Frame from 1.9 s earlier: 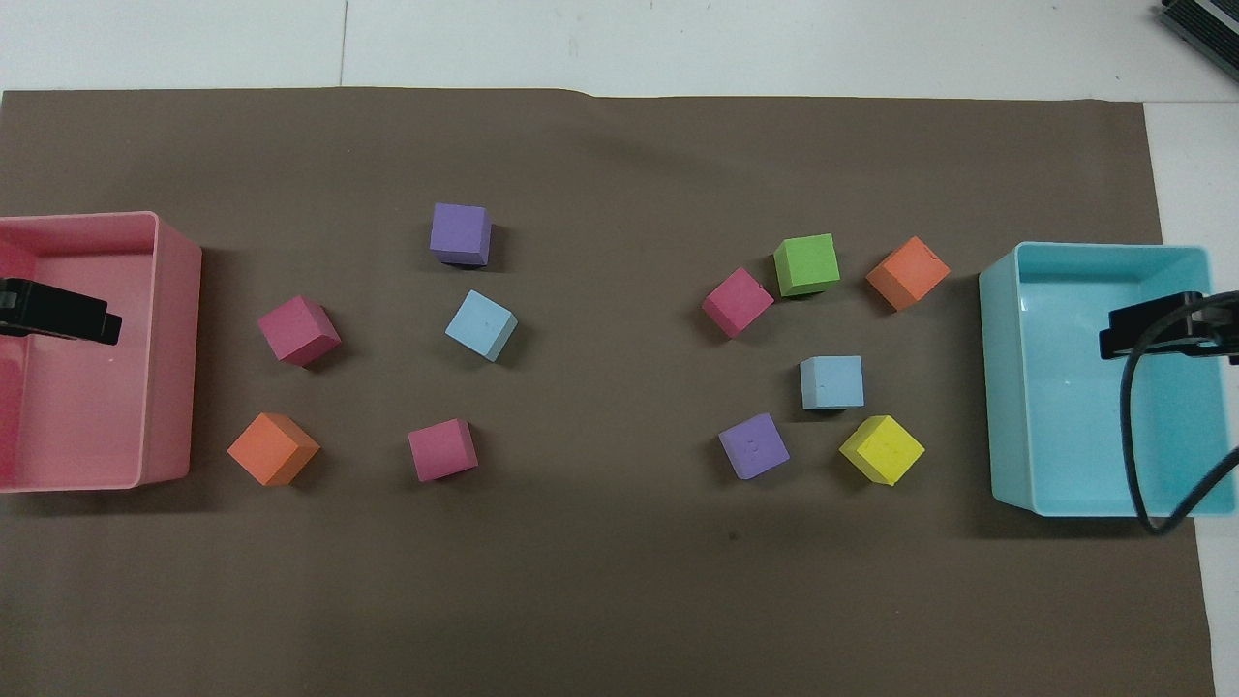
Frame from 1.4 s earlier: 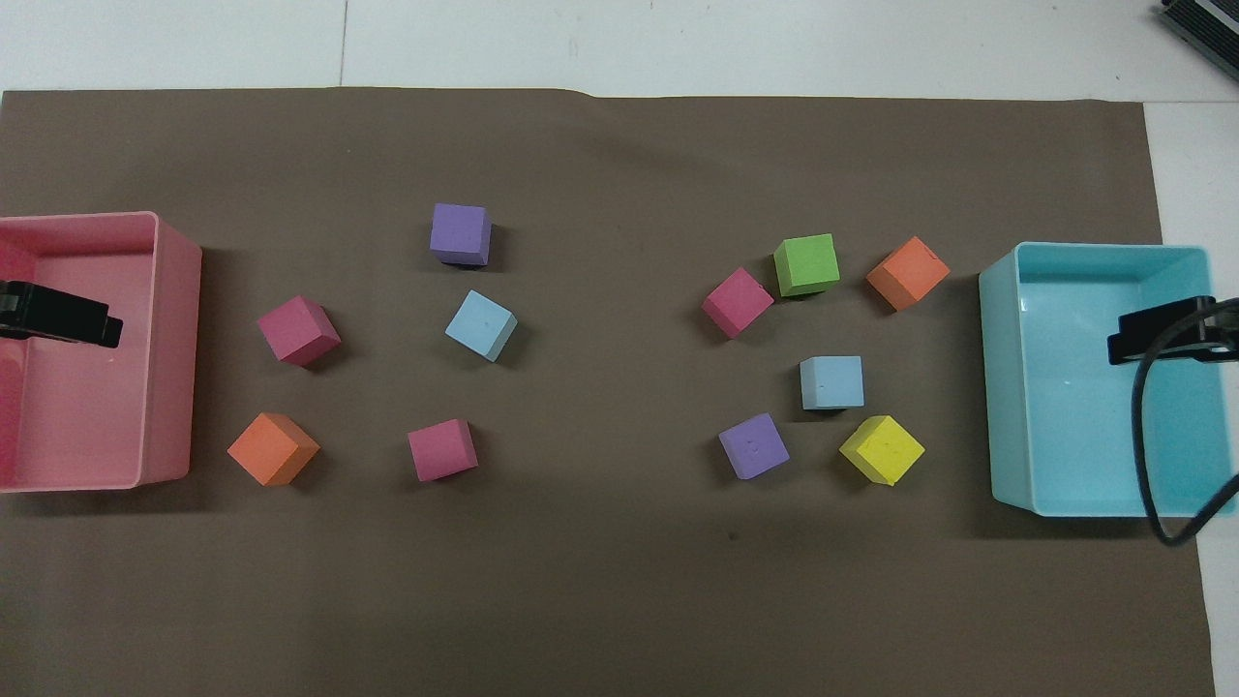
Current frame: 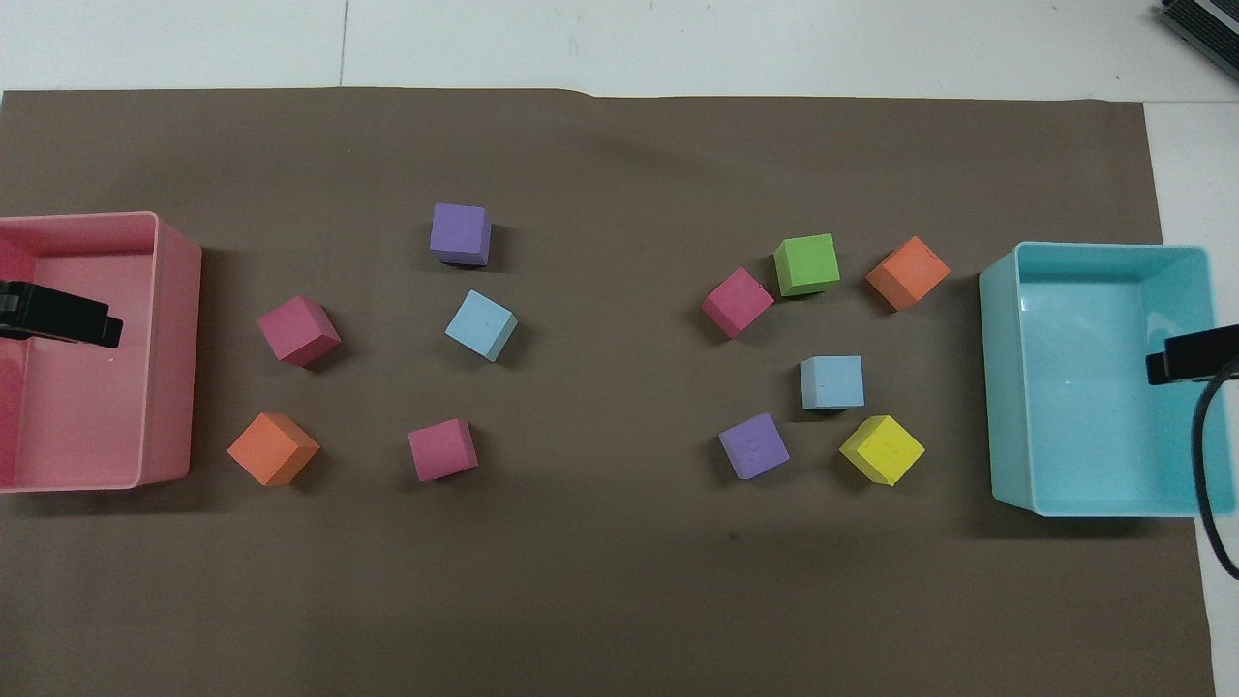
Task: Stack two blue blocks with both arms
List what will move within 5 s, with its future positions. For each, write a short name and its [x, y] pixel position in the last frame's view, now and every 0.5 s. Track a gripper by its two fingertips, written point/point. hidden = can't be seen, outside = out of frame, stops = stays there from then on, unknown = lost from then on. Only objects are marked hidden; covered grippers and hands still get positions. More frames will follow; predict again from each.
robot's left gripper: [105, 332]/outside [105, 332]/outside [105, 332]/outside [105, 332]/outside [105, 332]/outside [105, 332]/outside [113, 338]/outside [130, 336]/[16, 321] [160, 304]/[47, 286] [184, 281]/[74, 265] [156, 318]/[40, 304]

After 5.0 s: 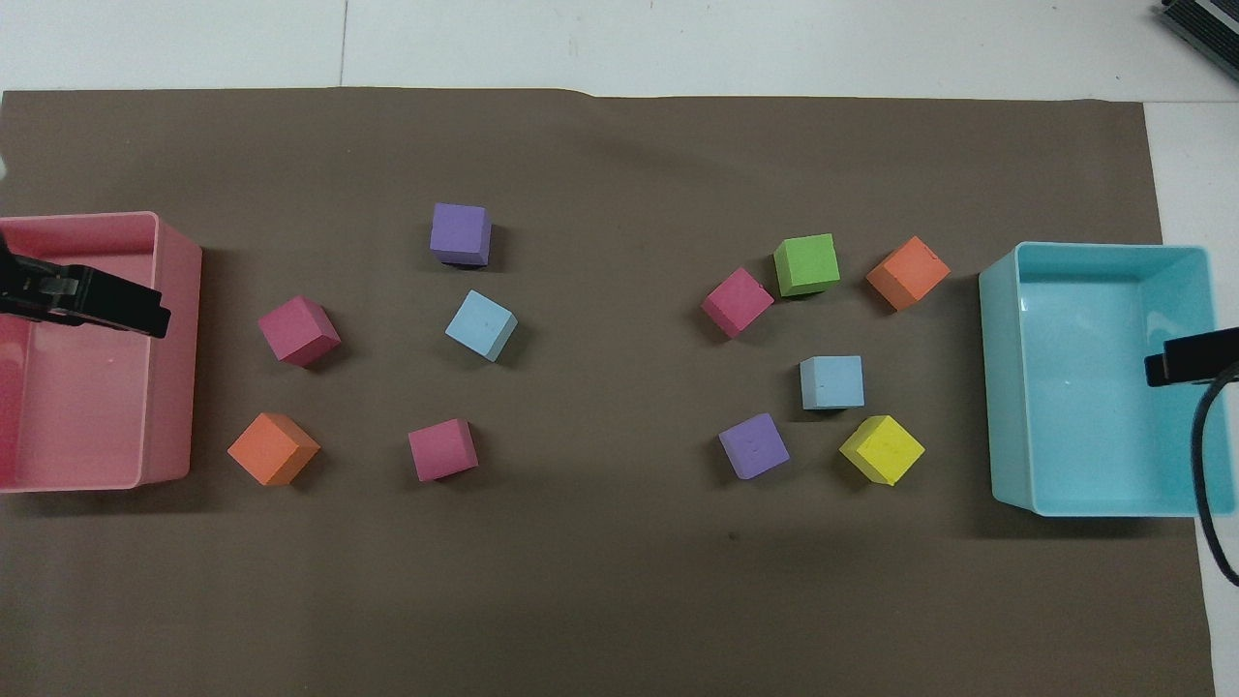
robot's left gripper: [153, 322]/[36, 309] [145, 341]/[27, 328] [137, 340]/[20, 329] [137, 340]/[19, 329] [137, 340]/[19, 329] [137, 340]/[19, 329] [137, 340]/[19, 329] [137, 340]/[19, 329] [135, 340]/[17, 329] stops
robot's right gripper: outside/[1157, 370] outside/[1157, 370] outside/[1157, 370] outside/[1157, 370] outside/[1157, 370] outside/[1157, 371] outside/[1161, 380] [1159, 335]/[1051, 341] [1046, 300]/[951, 299] [904, 295]/[826, 291] [895, 347]/[823, 341]

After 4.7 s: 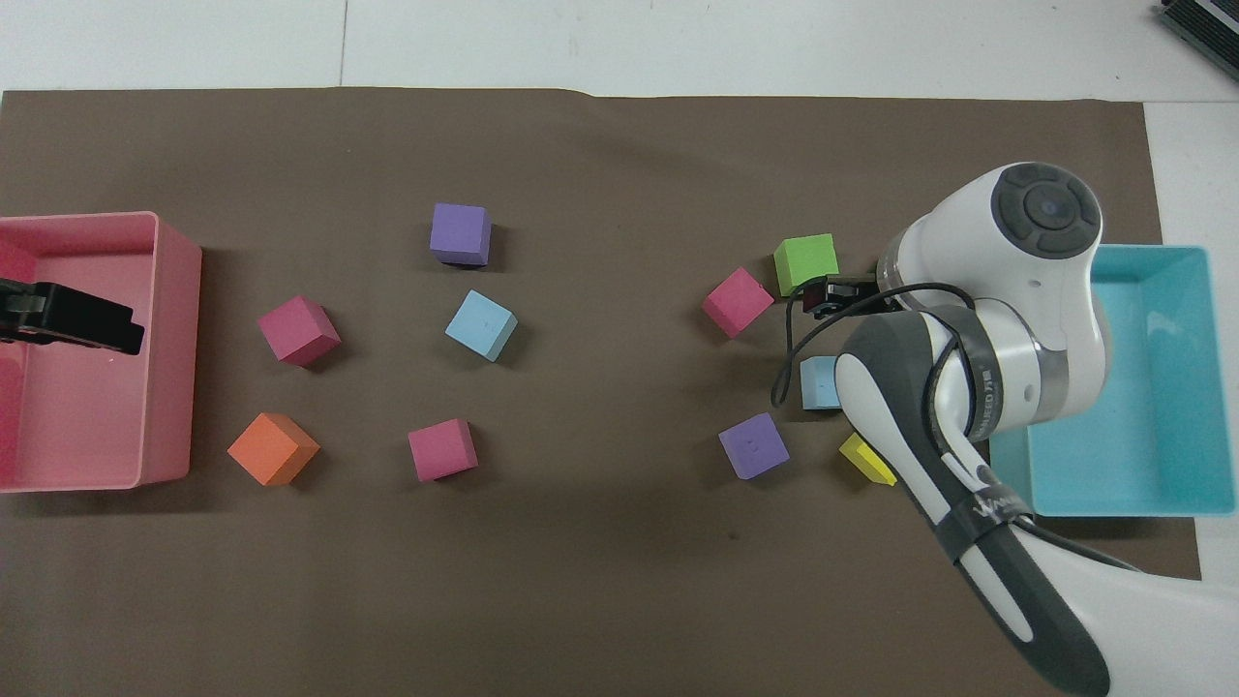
light blue block: [832, 381] [832, 381] [832, 381] [832, 381] [832, 381] [835, 346] [820, 300] [734, 302] hidden hidden hidden
robot's right gripper: [895, 312]/[821, 308] [890, 368]/[820, 362] [870, 387]/[803, 382] [869, 399]/[802, 397] [854, 401]/[814, 401] [859, 369]/[821, 369] [850, 326]/[808, 325] [737, 329]/[696, 325] [641, 359]/[603, 355] [629, 375]/[591, 373] [637, 388]/[600, 389]

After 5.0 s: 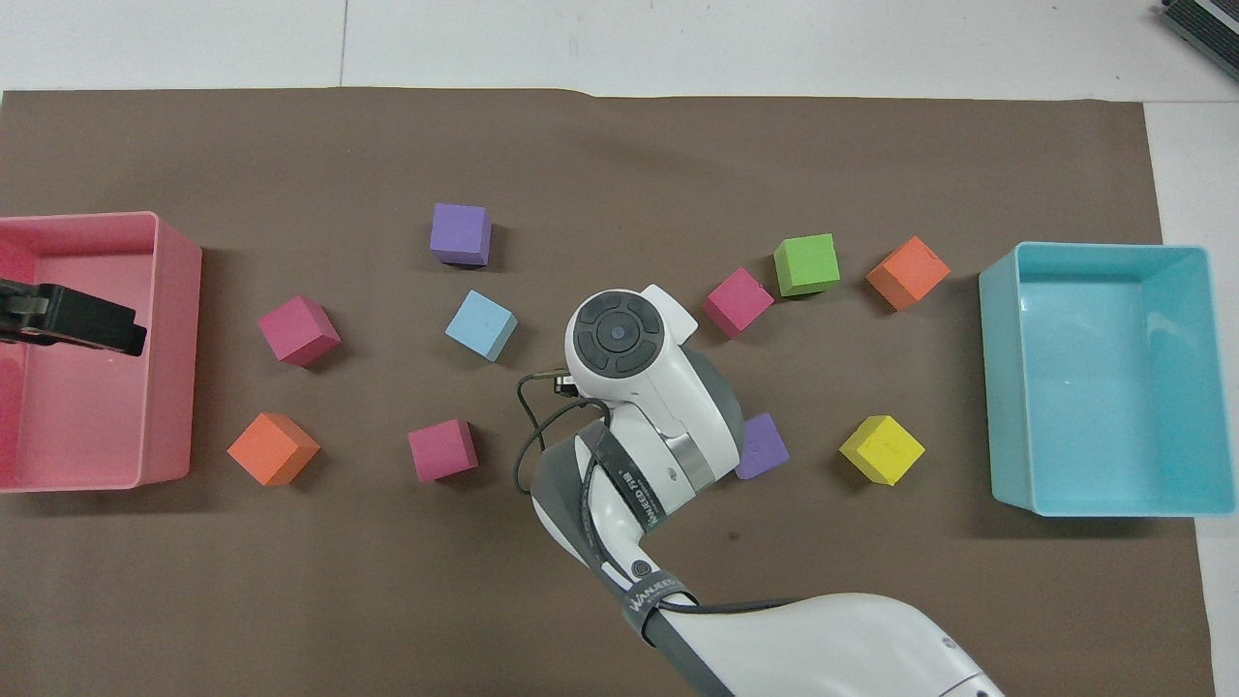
robot's left gripper: [129, 340]/[10, 330] [128, 327]/[9, 316] [126, 313]/[7, 303] [131, 312]/[11, 302] [139, 297]/[20, 286] [221, 269]/[110, 255] [329, 260]/[233, 245] [436, 289]/[355, 271] [502, 334]/[432, 310] stops
robot's right gripper: [637, 388]/[600, 390] [637, 393]/[601, 394] [649, 394]/[590, 395] [668, 365]/[596, 363] [790, 303]/[711, 297] [957, 297]/[868, 287] [1125, 335]/[1028, 311] [1204, 356]/[1101, 334] outside/[1160, 358] outside/[1160, 332] outside/[1165, 335]

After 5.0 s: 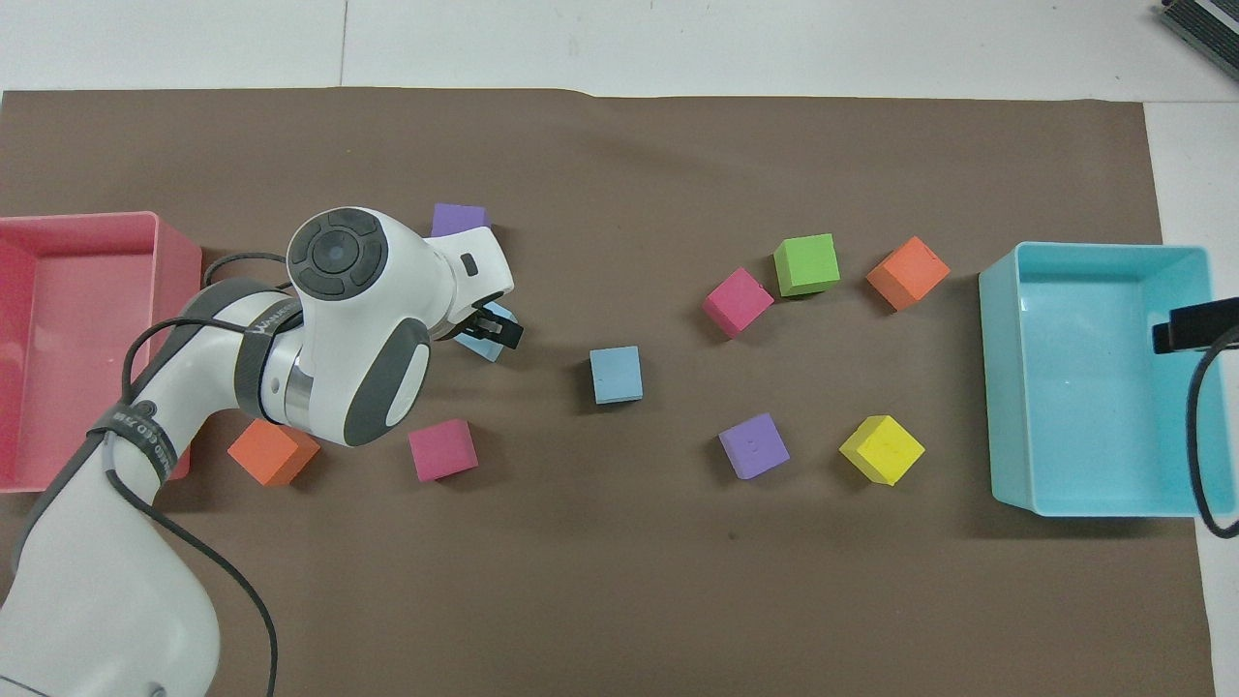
light blue block: [482, 325] [482, 325] [482, 325] [482, 325] [478, 316] [483, 319] [546, 328] [610, 353] [611, 358] hidden hidden
robot's left gripper: [500, 329]/[435, 305] [507, 329]/[444, 305] [513, 338]/[452, 314] [510, 326]/[458, 308] [502, 312]/[463, 299] [500, 308]/[456, 301] [578, 309]/[530, 313] [633, 333]/[586, 342] [633, 338]/[588, 348] [635, 350]/[590, 357] [638, 350]/[593, 357]

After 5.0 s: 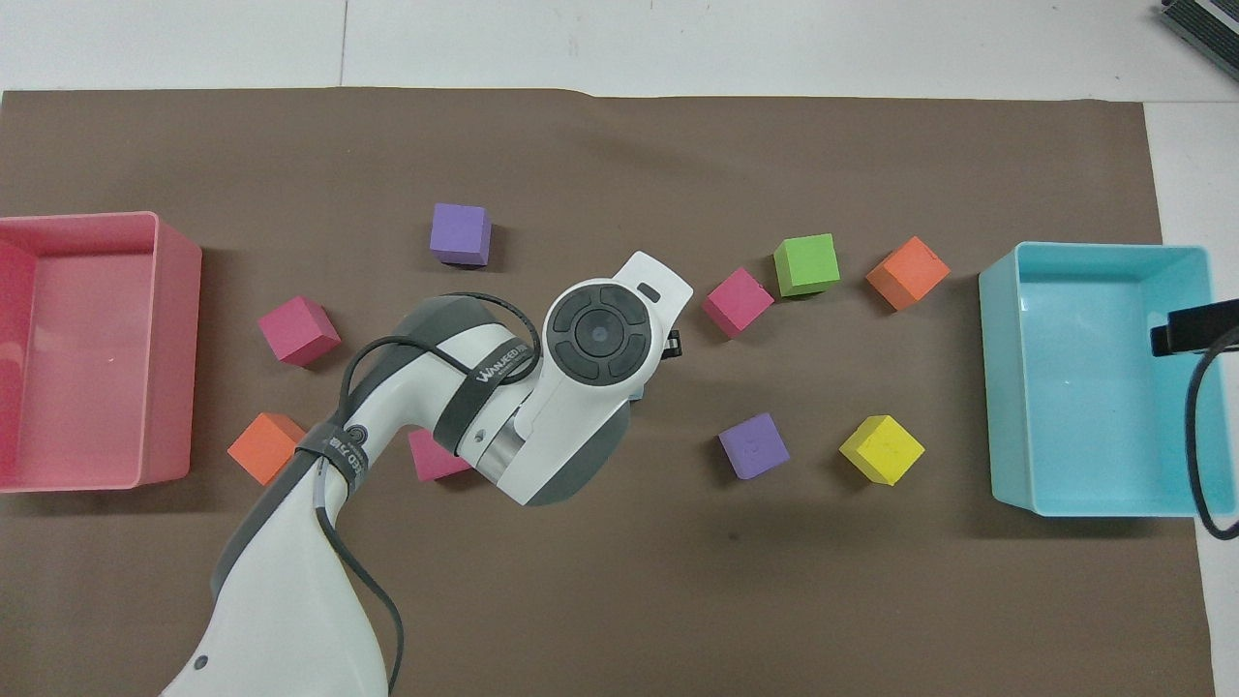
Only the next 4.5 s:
robot's left gripper: [638, 349]/[593, 356] [641, 353]/[596, 361] [641, 358]/[597, 368] [645, 360]/[601, 372] [641, 365]/[597, 378] [642, 365]/[599, 378] [642, 366]/[599, 379] [656, 357]/[586, 378] [620, 332]/[539, 350] [387, 308]/[294, 300]

